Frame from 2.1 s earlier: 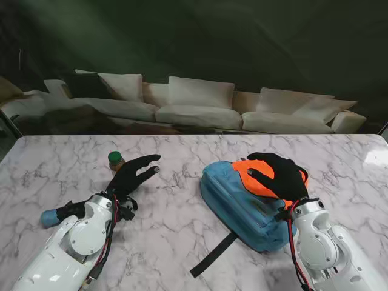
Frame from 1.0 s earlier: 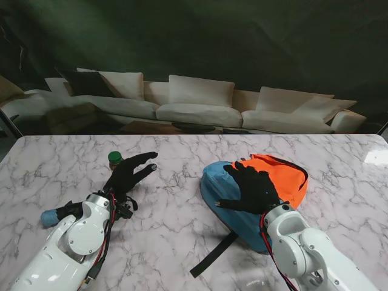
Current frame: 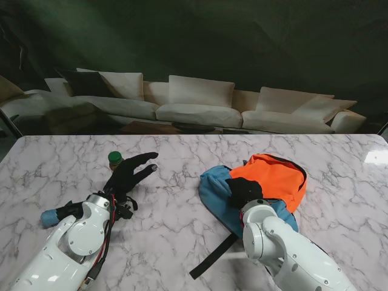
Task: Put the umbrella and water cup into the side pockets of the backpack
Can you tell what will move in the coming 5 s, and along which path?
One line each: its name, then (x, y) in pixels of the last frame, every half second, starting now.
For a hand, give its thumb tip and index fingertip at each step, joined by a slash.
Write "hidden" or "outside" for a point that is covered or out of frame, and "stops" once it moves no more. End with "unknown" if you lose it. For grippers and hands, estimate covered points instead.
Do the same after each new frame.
orange and blue backpack: (253, 201) (234, 199) (216, 206) (206, 213) (200, 216) (200, 216) (200, 216) (200, 216) (199, 216) (195, 214) (196, 208)
right robot hand: (229, 202)/(227, 181) (218, 204)/(211, 187) (205, 212)/(198, 195) (198, 218)/(191, 200) (196, 209)/(189, 190) (198, 180)/(193, 158) (206, 177)/(207, 152) (208, 183)/(215, 160) (204, 183)/(209, 162) (206, 175)/(205, 158) (210, 164)/(209, 148)

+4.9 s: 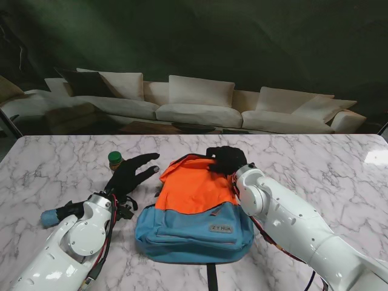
orange and blue backpack: (195, 212) (202, 191) (204, 175) (202, 189) (202, 190) (201, 190) (200, 191) (200, 194) (200, 197) (201, 199) (204, 197)
left robot hand: (158, 169)/(159, 156) (158, 169)/(159, 156) (157, 167)/(157, 153) (159, 174)/(161, 152) (163, 171)/(166, 132) (184, 167)/(191, 124) (192, 165)/(199, 133) (194, 164)/(195, 144) (193, 171)/(195, 152) (192, 182)/(199, 161) (175, 195)/(180, 177)
right robot hand: (209, 168)/(207, 152) (215, 145)/(214, 129) (218, 141)/(215, 126) (221, 164)/(217, 150) (220, 166)/(216, 152) (218, 166)/(215, 152) (215, 167)/(213, 150) (211, 171)/(216, 131) (208, 181)/(214, 144) (215, 177)/(212, 155) (219, 175)/(219, 153)

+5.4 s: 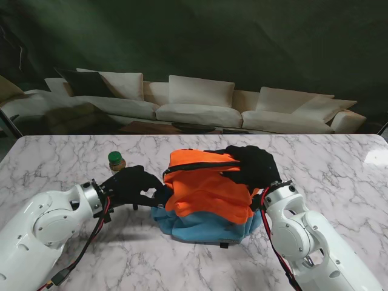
left robot hand: (162, 206)/(166, 190) (172, 208)/(172, 194) (166, 208)/(170, 194) (157, 199)/(159, 188) (135, 179)/(142, 155) (125, 186)/(129, 158) (115, 192)/(115, 162) (110, 196)/(107, 165) (120, 192)/(116, 163) (128, 187)/(122, 165) (133, 184)/(126, 165)

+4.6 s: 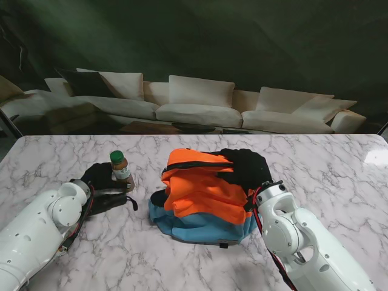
green-capped drink bottle: (122, 172) (127, 169) (124, 161) (117, 153) (131, 165) (153, 169) (159, 167) (167, 165) (164, 178) (163, 184) (163, 185)
left robot hand: (130, 186)/(123, 165) (133, 183)/(127, 165) (131, 178)/(125, 159) (127, 171)/(117, 154) (140, 185)/(130, 165) (159, 188)/(151, 168) (165, 186)/(157, 165) (173, 186)/(166, 164) (166, 197)/(162, 171) (162, 201)/(160, 175) (162, 192)/(164, 165)

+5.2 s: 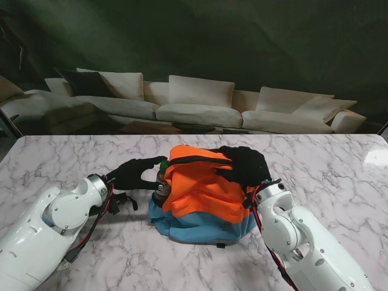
orange and blue backpack: (204, 195) (204, 195) (204, 195) (203, 195) (203, 196) (203, 197) (204, 198) (206, 199) (202, 204) (191, 209) (192, 210)
green-capped drink bottle: (164, 185) (163, 190) (162, 192) (162, 192) (162, 192) (161, 192) (161, 192) (165, 186) (171, 177) hidden hidden
left robot hand: (162, 187)/(166, 158) (165, 196)/(170, 170) (155, 184)/(159, 156) (184, 168)/(192, 126) (192, 169)/(203, 131) (192, 171)/(203, 145) (190, 168)/(199, 151) (192, 165)/(204, 150) (198, 160)/(215, 149) (196, 162)/(220, 154) (195, 165)/(219, 156)
right robot hand: (215, 171)/(216, 150) (215, 172)/(217, 150) (215, 172)/(217, 150) (214, 171)/(216, 149) (213, 172)/(215, 151) (216, 177)/(217, 155) (239, 176)/(237, 154) (258, 184)/(252, 160) (228, 216)/(229, 184) (215, 213)/(217, 192) (242, 188)/(237, 168)

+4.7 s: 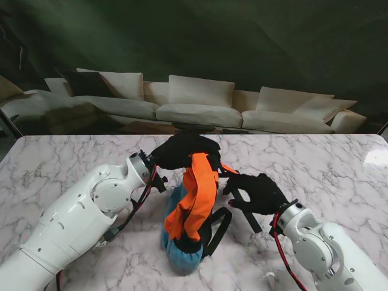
orange and blue backpack: (192, 210) (193, 210) (193, 210) (193, 209) (195, 207) (197, 203) (206, 195) (215, 186) (218, 185) (217, 188) (215, 188)
left robot hand: (195, 165)/(219, 156) (195, 164)/(219, 156) (196, 162)/(219, 155) (198, 161)/(219, 152) (197, 157)/(215, 134) (188, 150)/(200, 125) (185, 149)/(195, 123) (189, 164)/(198, 130) (192, 177)/(200, 137) (200, 174)/(200, 149) (200, 173)/(199, 153)
right robot hand: (230, 202)/(224, 191) (251, 177)/(247, 149) (230, 178)/(215, 142) (186, 176)/(194, 142) (202, 180)/(202, 160) (213, 182)/(212, 160) (221, 175)/(217, 152) (225, 165)/(219, 141) (222, 163)/(215, 140) (216, 170)/(205, 148) (216, 177)/(209, 138)

